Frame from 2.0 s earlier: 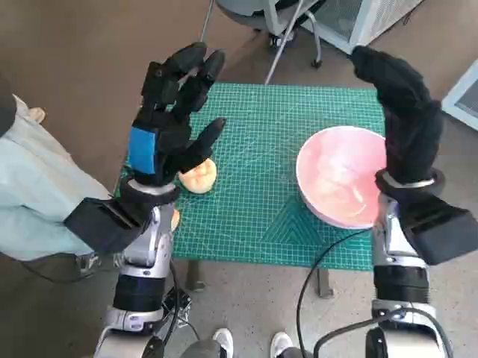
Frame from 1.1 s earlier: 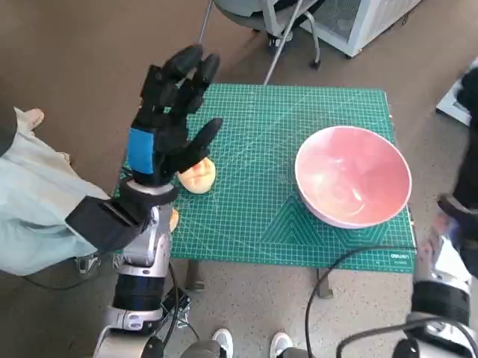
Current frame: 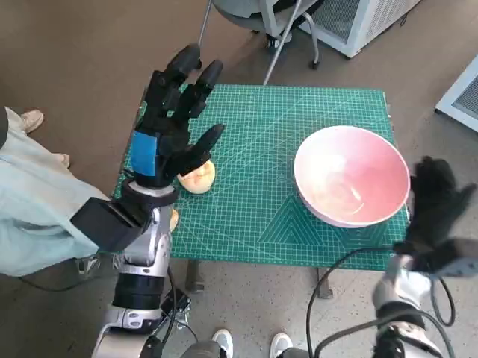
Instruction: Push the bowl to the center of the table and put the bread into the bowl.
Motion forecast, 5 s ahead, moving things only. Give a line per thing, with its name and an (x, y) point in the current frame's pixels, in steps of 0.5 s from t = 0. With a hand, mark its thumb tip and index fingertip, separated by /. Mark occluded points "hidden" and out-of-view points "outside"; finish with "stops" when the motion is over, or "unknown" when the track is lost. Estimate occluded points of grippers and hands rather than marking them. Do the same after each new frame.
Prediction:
pink bowl: (353, 177) (334, 173) (315, 167) (298, 159) (289, 157) stops
oblong bread loaf: (150, 211) (150, 211) (150, 211) (150, 211) (150, 211) (150, 211) (150, 211) (150, 211) (150, 211) (149, 211) (157, 186)
left robot hand: (222, 127)/(219, 63) (219, 128)/(215, 63) (211, 132)/(205, 67) (199, 138)/(195, 72) (187, 154)/(182, 90) (151, 181)/(157, 108) (133, 202)/(156, 136) (131, 218)/(170, 169) (134, 224)/(178, 187) (138, 226)/(178, 201) (148, 205)/(188, 179)
right robot hand: (474, 186)/(444, 162) (450, 158)/(419, 139) (433, 135)/(400, 119) (424, 119)/(389, 103) (412, 106)/(378, 93) (413, 77)/(369, 55) (404, 96)/(323, 53) (397, 113)/(309, 65) (394, 115)/(304, 68) stops

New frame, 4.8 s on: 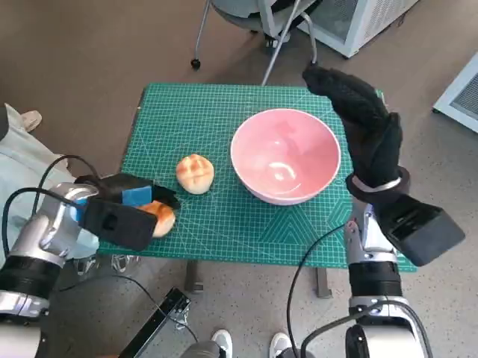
oblong bread loaf: (148, 211) (171, 149) (196, 104) (227, 124) (258, 143) (293, 155) (294, 162) stops
left robot hand: (139, 226)/(178, 206) (163, 173)/(203, 137) (187, 133)/(228, 86) (212, 143)/(253, 102) (238, 152)/(279, 119) (256, 152)/(300, 116) (222, 140)/(263, 73) (197, 153)/(235, 93) (186, 170)/(221, 121) (187, 187)/(218, 145) (194, 192)/(217, 158)
right robot hand: (395, 115)/(306, 71) (396, 114)/(308, 71) (399, 113)/(311, 71) (407, 117)/(319, 71) (414, 121)/(327, 71) (420, 125)/(334, 72) stops

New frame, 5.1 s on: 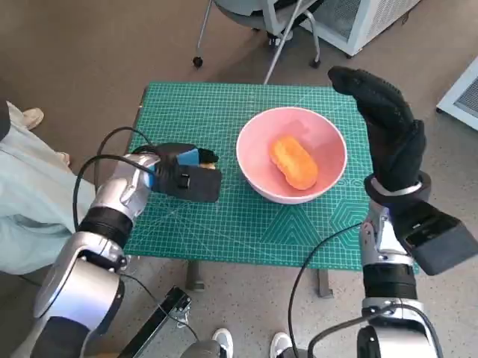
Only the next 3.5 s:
round bread bun: (199, 175) (202, 165) (238, 144) (274, 123) (273, 139) (263, 163) stops
left robot hand: (196, 192)/(217, 160) (196, 181)/(220, 148) (229, 162)/(259, 127) (263, 143)/(298, 106) (270, 130)/(290, 75) (270, 117)/(269, 41) (252, 83)/(248, 2) (246, 98)/(240, 16)
right robot hand: (421, 122)/(332, 71) (422, 122)/(332, 71) (421, 122)/(331, 71) (419, 122)/(330, 72) (436, 121)/(346, 65) (457, 119)/(367, 57) (474, 101)/(382, 31) (464, 87)/(369, 16)

